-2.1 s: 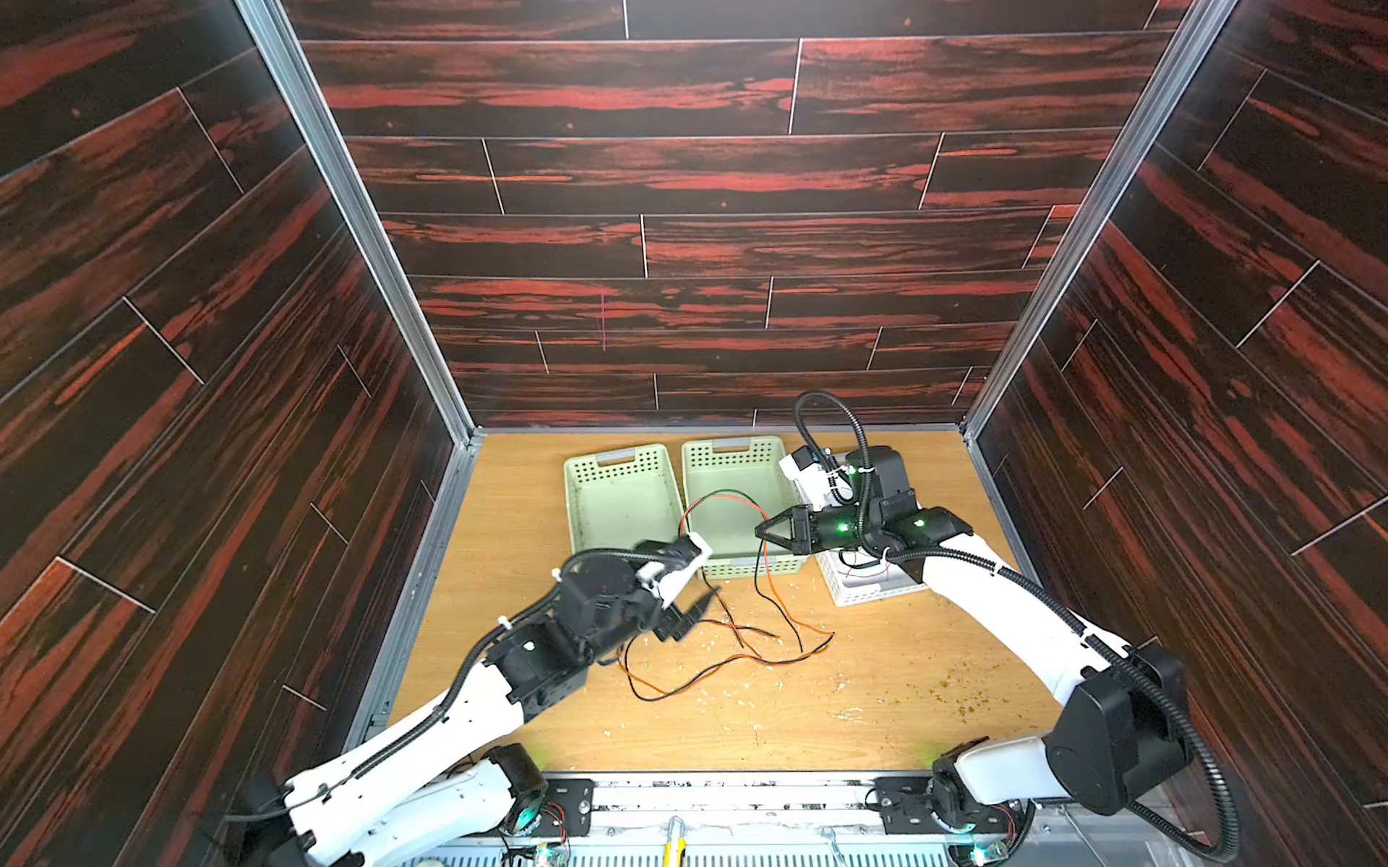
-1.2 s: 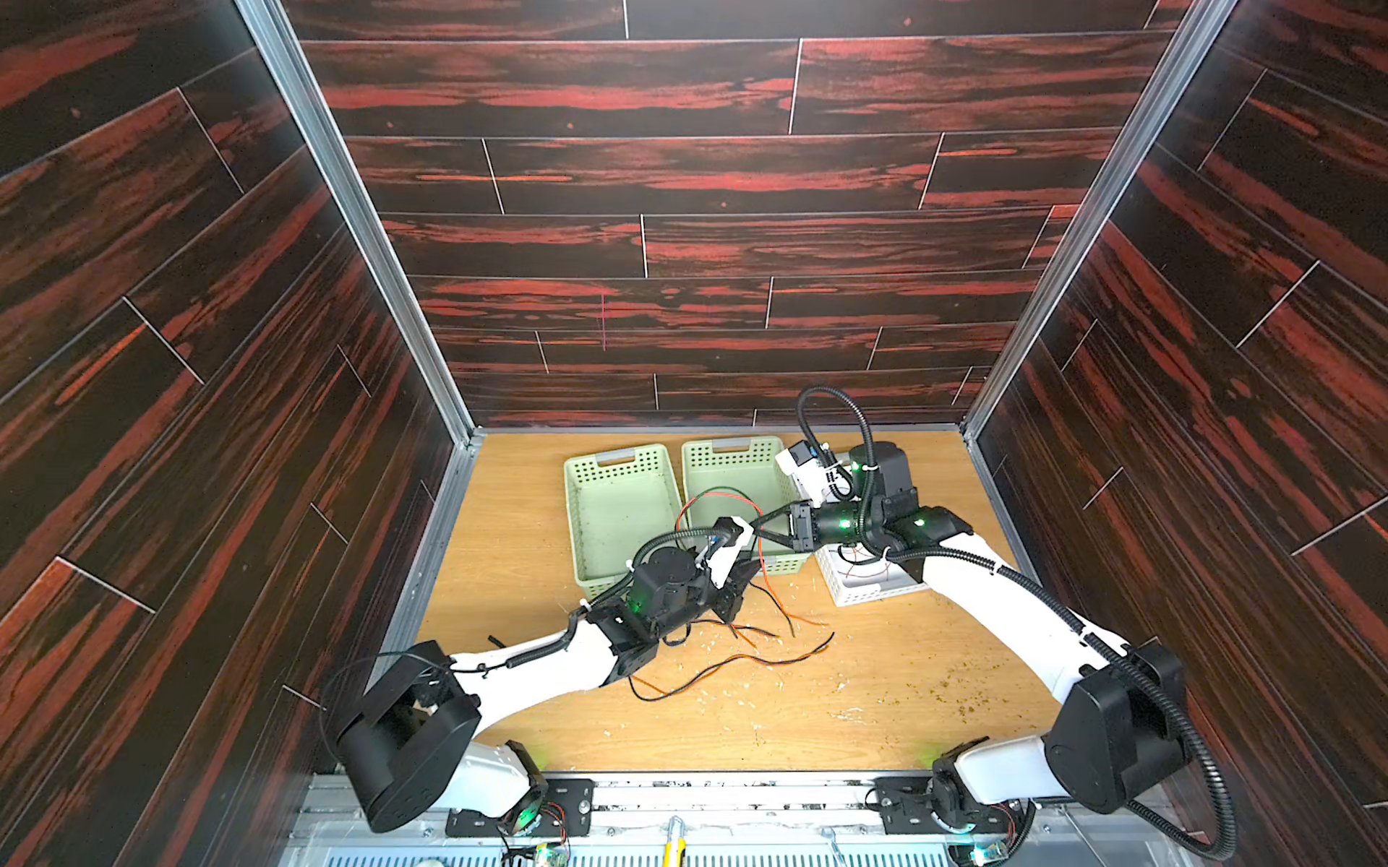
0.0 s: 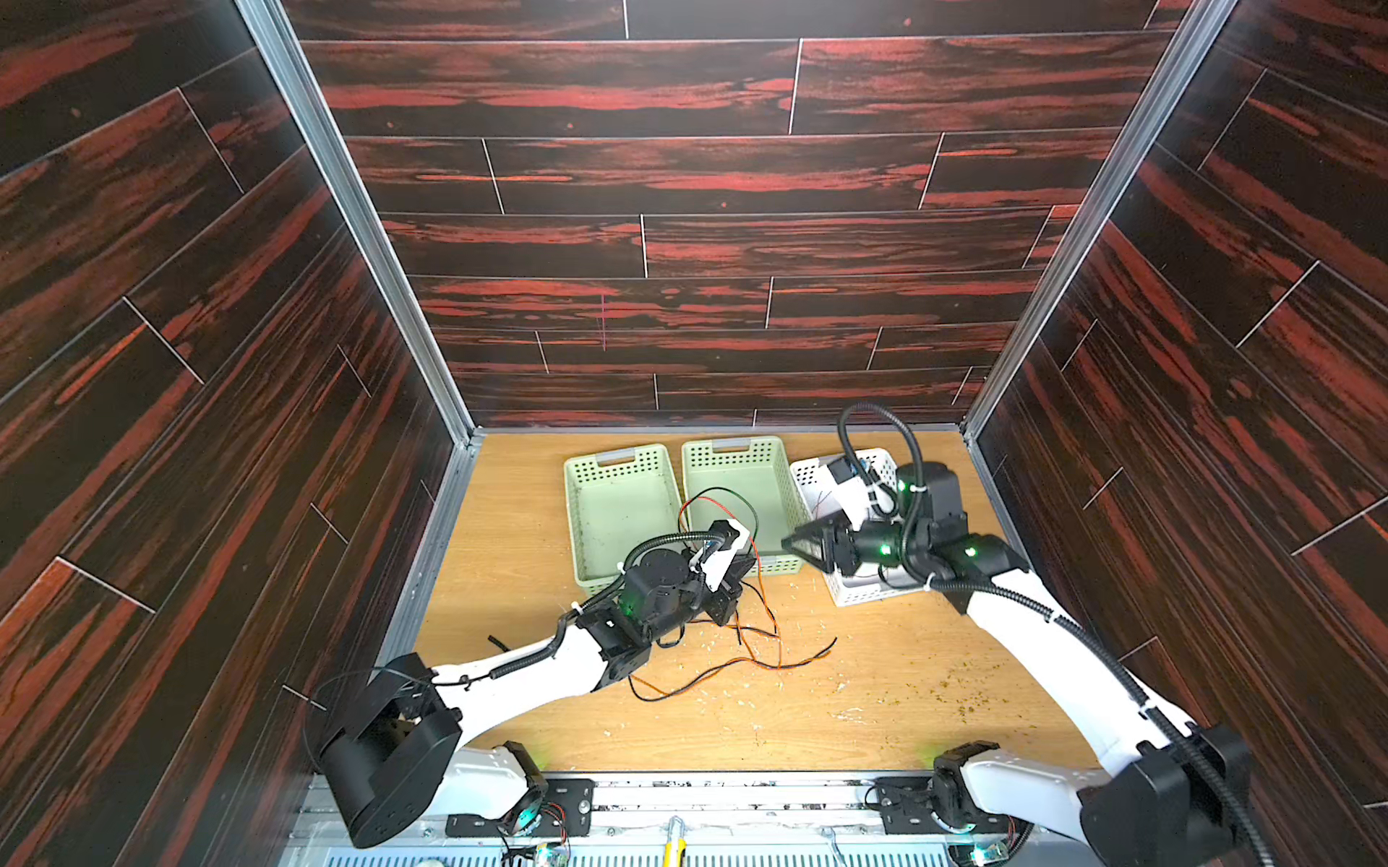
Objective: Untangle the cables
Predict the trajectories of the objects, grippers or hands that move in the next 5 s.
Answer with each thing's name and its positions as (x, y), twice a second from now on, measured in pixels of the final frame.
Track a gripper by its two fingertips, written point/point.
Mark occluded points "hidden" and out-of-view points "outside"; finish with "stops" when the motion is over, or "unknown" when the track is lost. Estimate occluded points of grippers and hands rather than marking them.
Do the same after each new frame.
red cable: (744, 572) (741, 575) (745, 575) (762, 570) (776, 530) (819, 511) (849, 497) (860, 485) (869, 481) (873, 488) (889, 512)
black cable: (733, 553) (733, 555) (733, 554) (731, 553) (727, 543) (702, 518) (660, 485) (633, 452) (612, 428) (599, 405) (591, 379)
robot's left gripper: (752, 559)/(754, 561) (752, 570)/(753, 571) (753, 567)/(754, 569) (751, 567)/(753, 568) (713, 543)/(715, 544) (673, 512)/(675, 514) (614, 473)/(616, 474) (543, 439)/(546, 439) (501, 407)/(503, 407) (490, 370)/(492, 369) (493, 320)/(495, 320)
robot's right gripper: (782, 544)/(795, 533) (760, 580)/(767, 566) (750, 577)/(752, 572) (778, 540)/(779, 539) (825, 499)/(826, 499) (876, 483)/(877, 483) (927, 474)/(927, 474) (960, 470)/(960, 470) (977, 469)/(977, 470) (966, 497)/(966, 497) (965, 530)/(965, 530)

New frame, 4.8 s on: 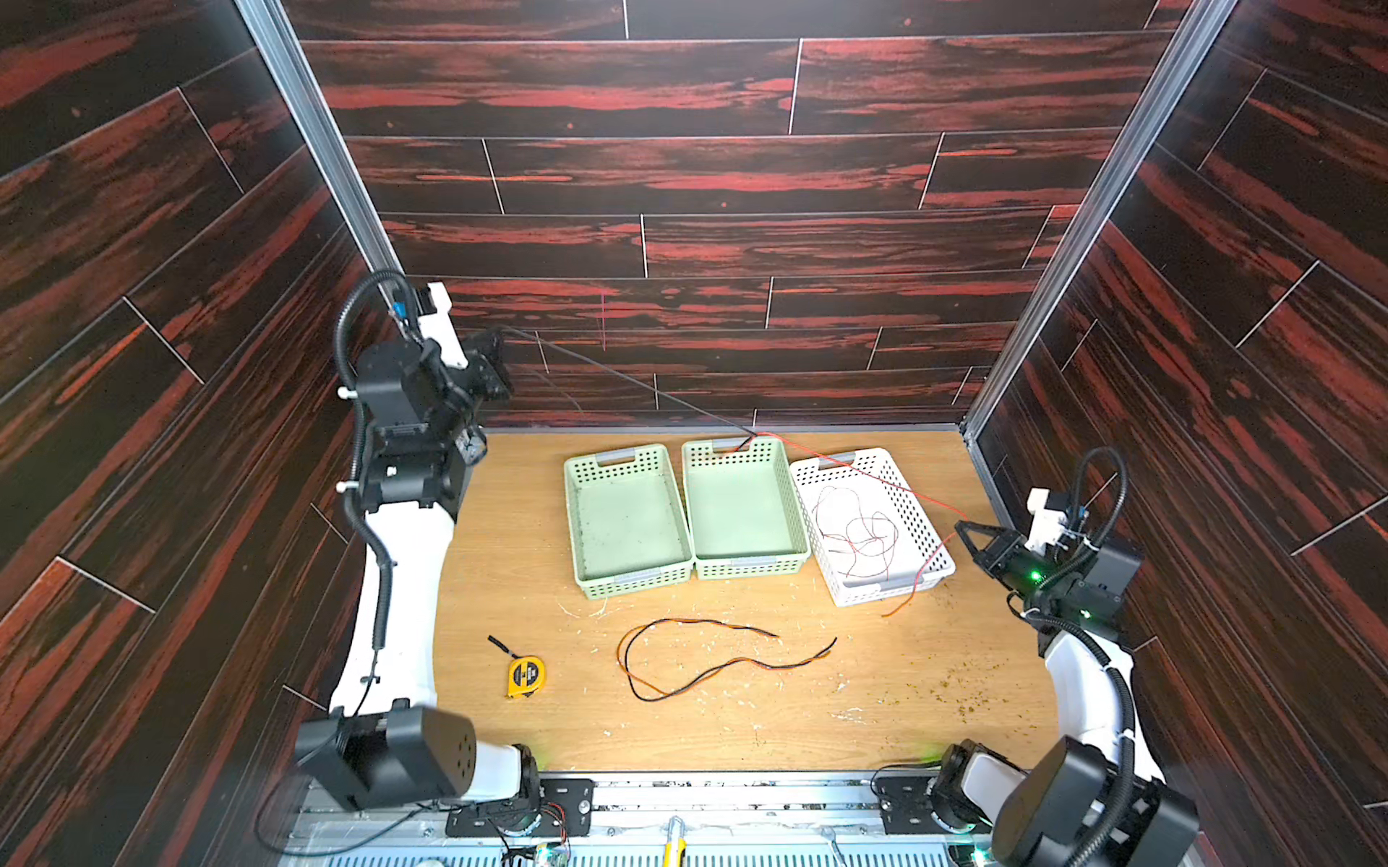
red cable: (885, 507) (897, 522) (902, 538) (888, 543) (858, 518) (822, 485) (780, 422) (774, 412) (759, 428) (738, 454) (729, 479)
black cable: (594, 386) (586, 367) (564, 361) (518, 360) (551, 374) (584, 387) (592, 420) (601, 436) (612, 448) (614, 459) (616, 459)
robot's left gripper: (494, 333)/(496, 333) (482, 305)/(484, 305) (455, 296)/(457, 295) (459, 291)/(461, 290) (533, 317)/(535, 317) (526, 341)/(528, 341) (508, 339)/(511, 339) (510, 363)/(512, 363) (526, 377)/(528, 377) stops
robot's right gripper: (960, 524)/(960, 525) (965, 543)/(966, 544) (975, 563)/(975, 564) (979, 569)/(979, 570) (929, 528)/(930, 528) (872, 470)/(873, 470) (829, 393)/(830, 392) (821, 359)/(822, 359) (798, 371)/(798, 371) (771, 398)/(771, 398) (751, 464)/(752, 464)

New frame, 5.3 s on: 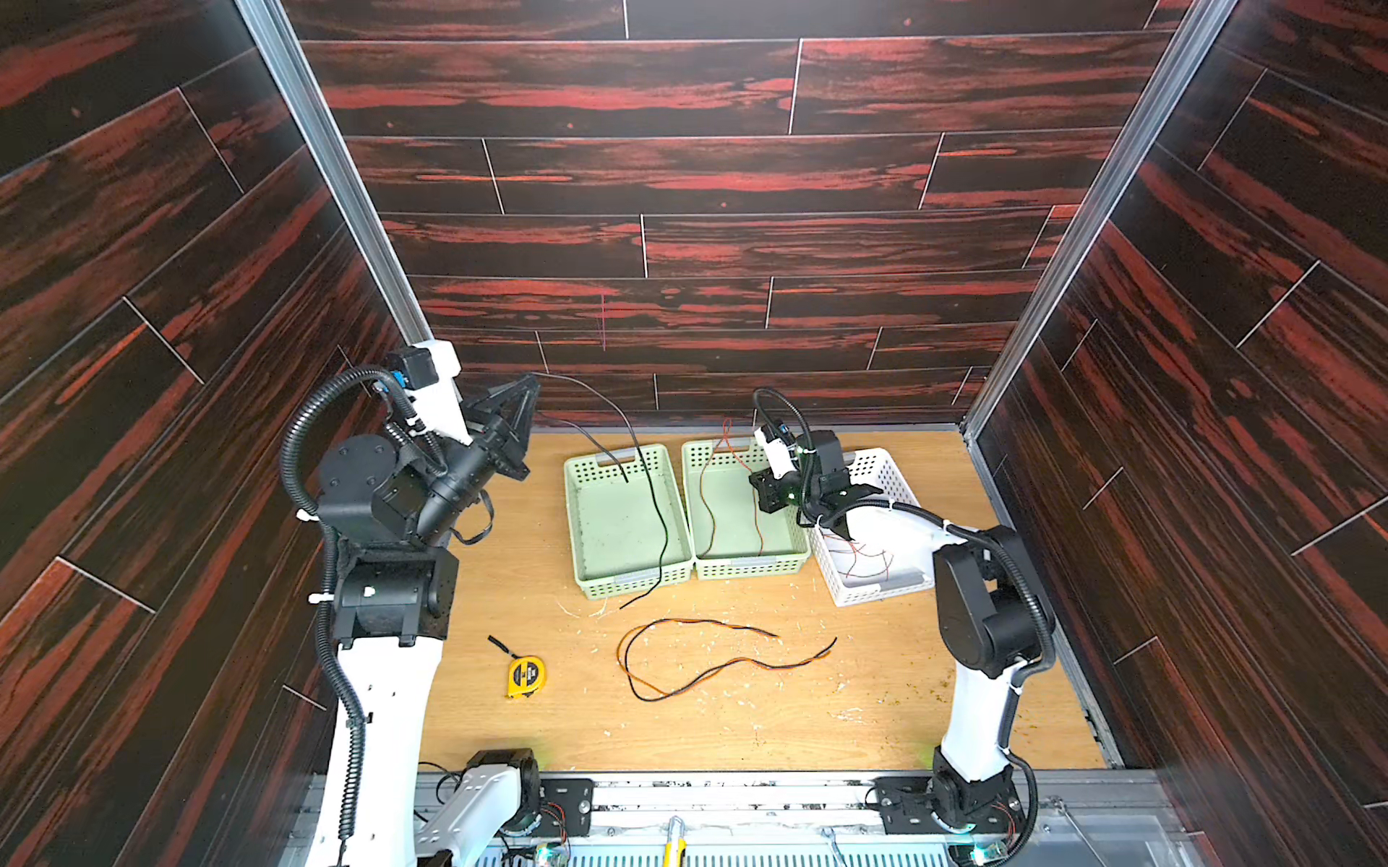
black cable: (620, 464) (620, 462) (619, 462) (618, 458) (620, 465) (623, 482) (627, 499) stops
robot's left gripper: (535, 381)/(537, 381) (539, 381)/(541, 382) (540, 381)/(542, 382) (535, 379)/(537, 379) (533, 358)/(535, 358) (538, 378)/(539, 378) (566, 480)/(568, 479) (564, 483)/(566, 483) (566, 497)/(594, 488) (556, 467)/(598, 458) (665, 540)/(676, 546)
robot's right gripper: (752, 478)/(752, 478) (753, 490)/(754, 489) (754, 484)/(755, 484) (751, 487)/(775, 477) (777, 482)/(807, 467) (801, 506)/(832, 491) (805, 524)/(835, 511) (805, 532)/(835, 520) (816, 537)/(846, 526) (817, 542)/(847, 531) (816, 549)/(846, 538)

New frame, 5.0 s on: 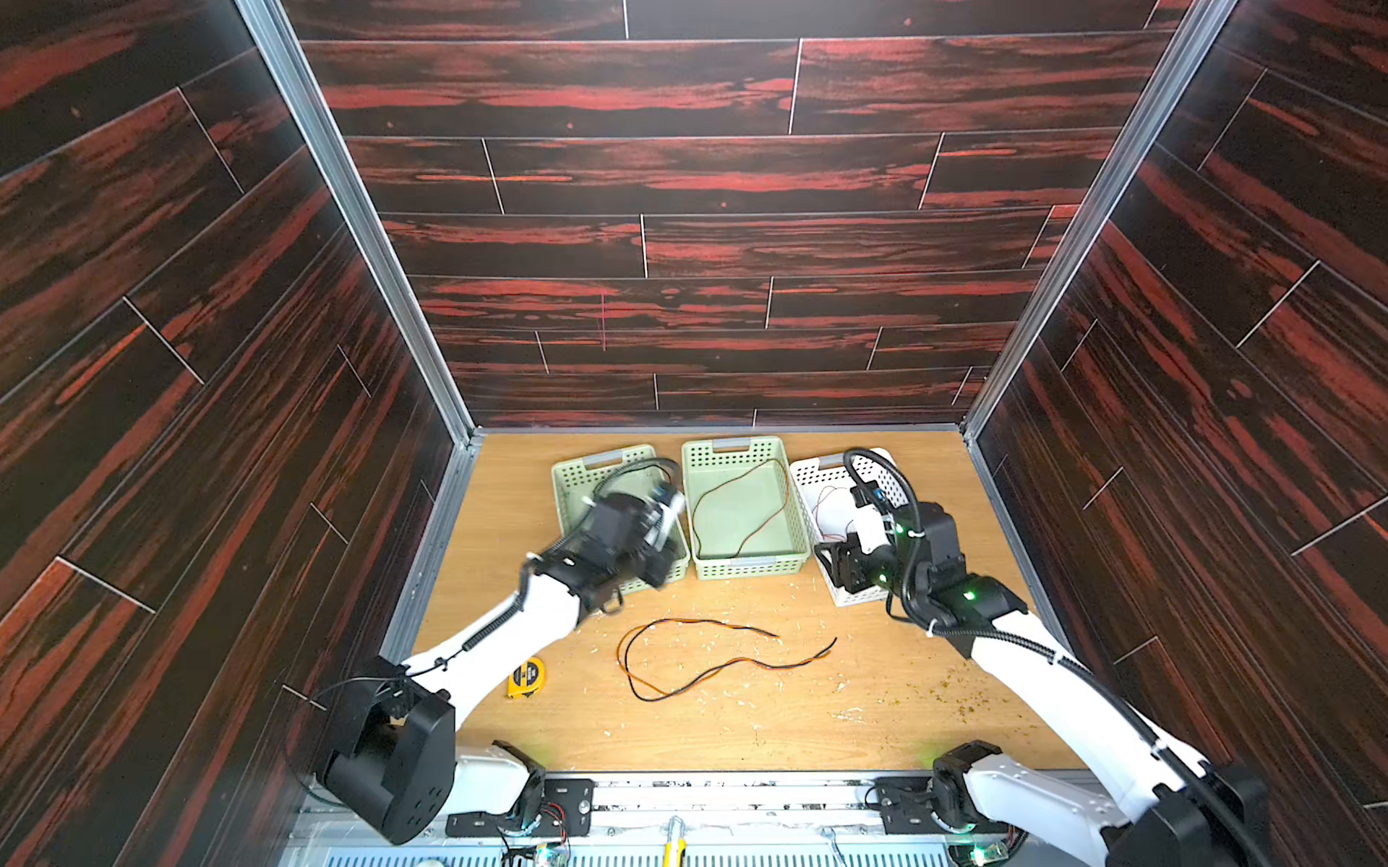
orange cable: (703, 657) (703, 657) (703, 657) (705, 657) (710, 661) (716, 666) (737, 658) (755, 649) (766, 648) stops
black cable: (707, 657) (707, 657) (707, 657) (707, 657) (712, 661) (718, 666) (740, 658) (757, 649) (768, 648) stops
robot's left gripper: (666, 540)/(677, 547) (747, 625)/(749, 627) (758, 628)/(759, 630) (762, 625)/(765, 633) (766, 626)/(769, 631) (758, 630)/(758, 632) (762, 576)/(763, 578) (775, 555)/(776, 556) (791, 555)/(792, 557) stops
robot's right gripper: (816, 549)/(846, 539) (834, 556)/(864, 551) (846, 563)/(876, 559) (846, 566)/(875, 561) (845, 570)/(874, 566) (845, 571)/(871, 568) (809, 588)/(823, 580) (797, 575)/(803, 565) (790, 562)/(791, 558) stops

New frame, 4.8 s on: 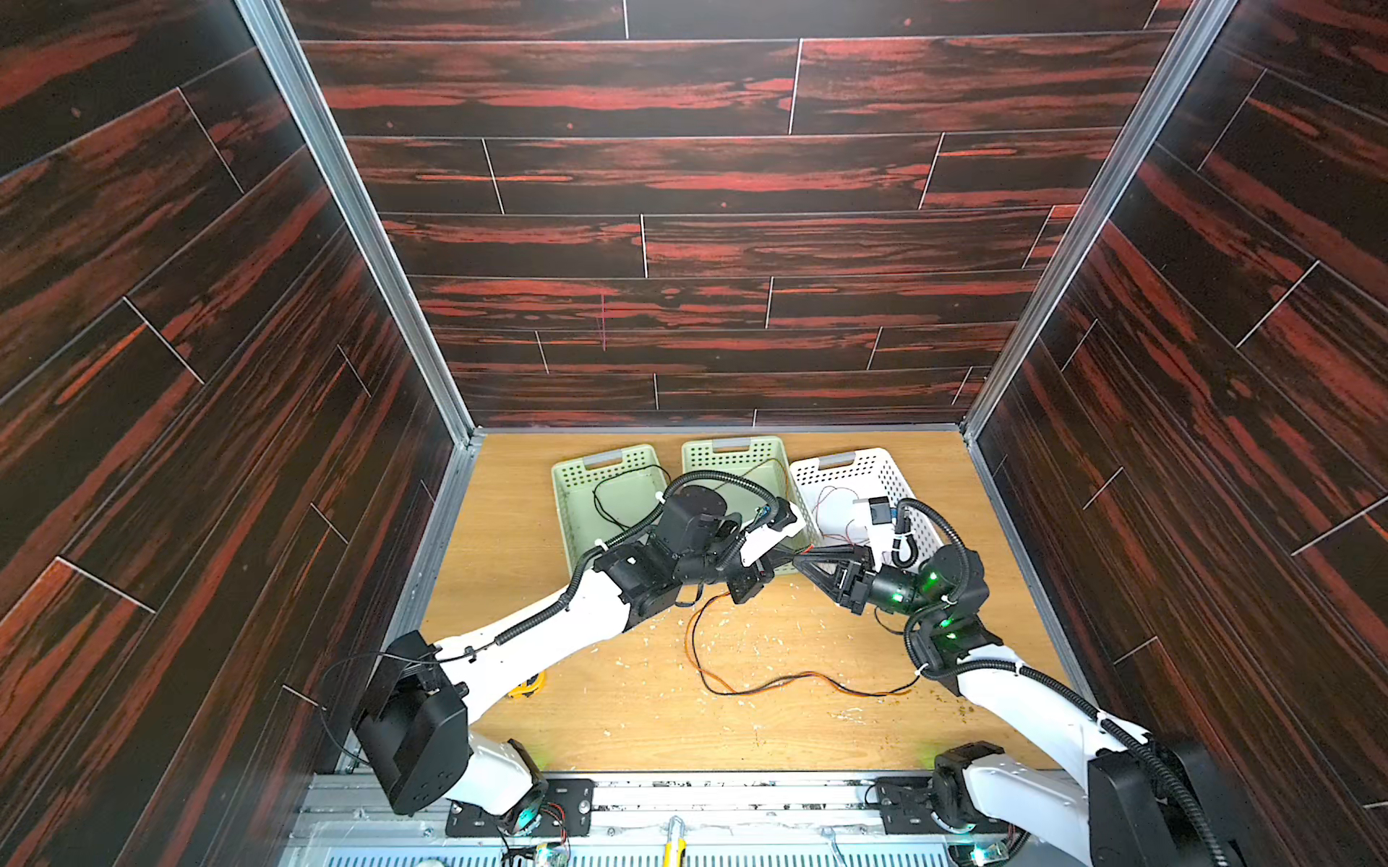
robot's left gripper: (794, 556)/(795, 558) (792, 563)/(793, 565) (790, 560)/(791, 562) (795, 548)/(796, 550) (795, 551)/(796, 553) (796, 556)/(797, 558) (798, 570)/(799, 572) stops
robot's right gripper: (793, 560)/(795, 555) (794, 553)/(795, 550) (795, 551)/(796, 551) (797, 552)/(798, 550) (796, 558)/(797, 552) (796, 561)/(796, 560) (799, 569)/(802, 561) (800, 597)/(801, 579) stops

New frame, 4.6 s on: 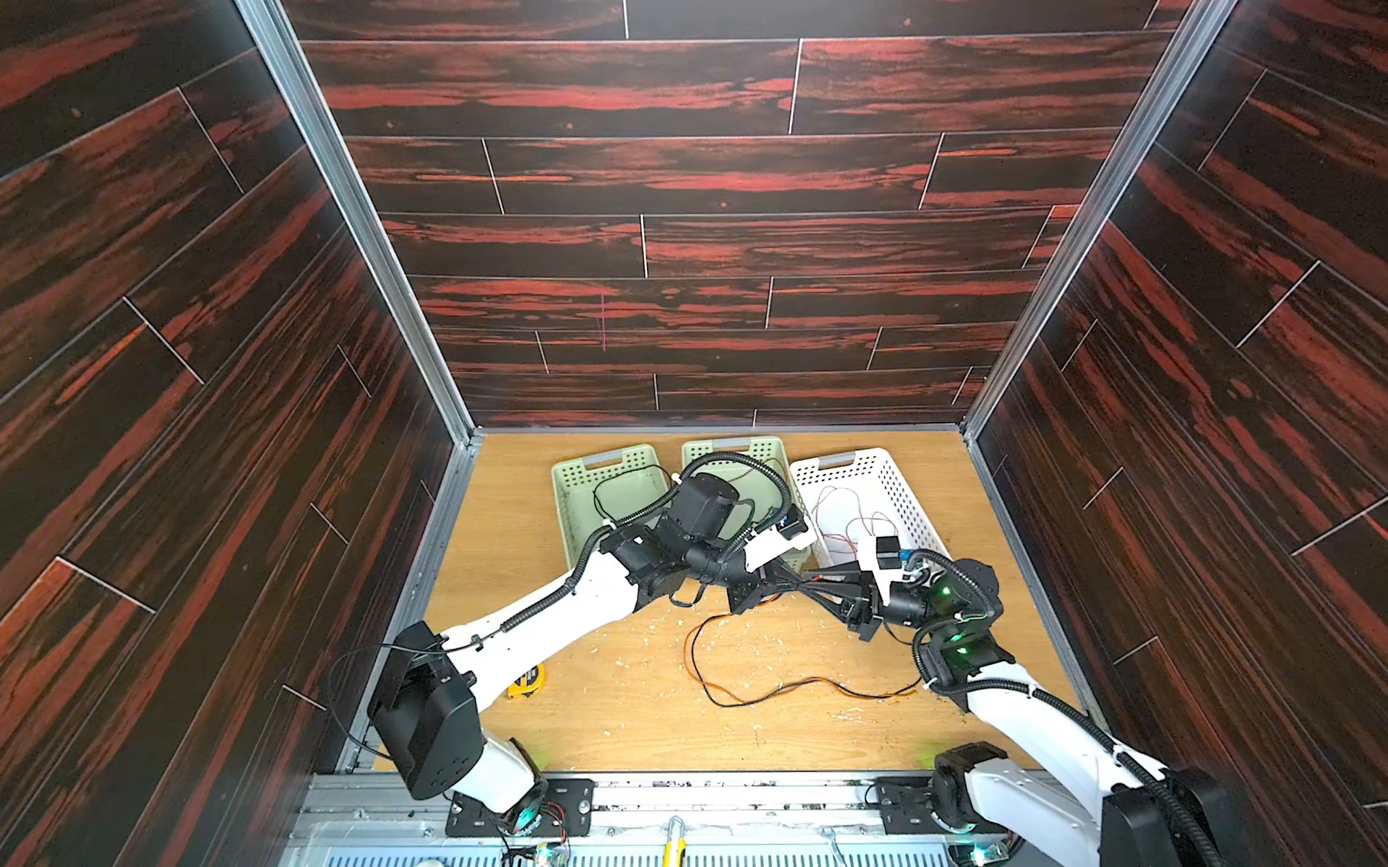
orange cable: (772, 657) (772, 656) (772, 655) (772, 655) (772, 654) (782, 638) (790, 584) (750, 532) (740, 511) (763, 499) (774, 507)
black cable: (774, 657) (774, 656) (774, 655) (774, 655) (774, 654) (781, 639) (782, 580) (720, 508) (685, 455) (685, 405) (670, 386)
robot's left gripper: (802, 585)/(802, 587) (799, 578)/(800, 580) (797, 576)/(798, 578) (795, 573)/(796, 575) (794, 573)/(795, 575) (784, 544)/(785, 546) (734, 454)/(736, 456) (667, 343)/(670, 344) (621, 277)/(623, 278) (596, 231)/(599, 231) (556, 199)/(558, 200)
robot's right gripper: (798, 587)/(799, 577) (799, 593)/(801, 582) (797, 585)/(798, 578) (795, 581)/(796, 571) (795, 577)/(796, 574) (799, 562)/(799, 561) (820, 482)/(821, 480) (839, 464)/(840, 463) (866, 524)/(867, 523) (879, 553)/(880, 553) (889, 572)/(890, 572)

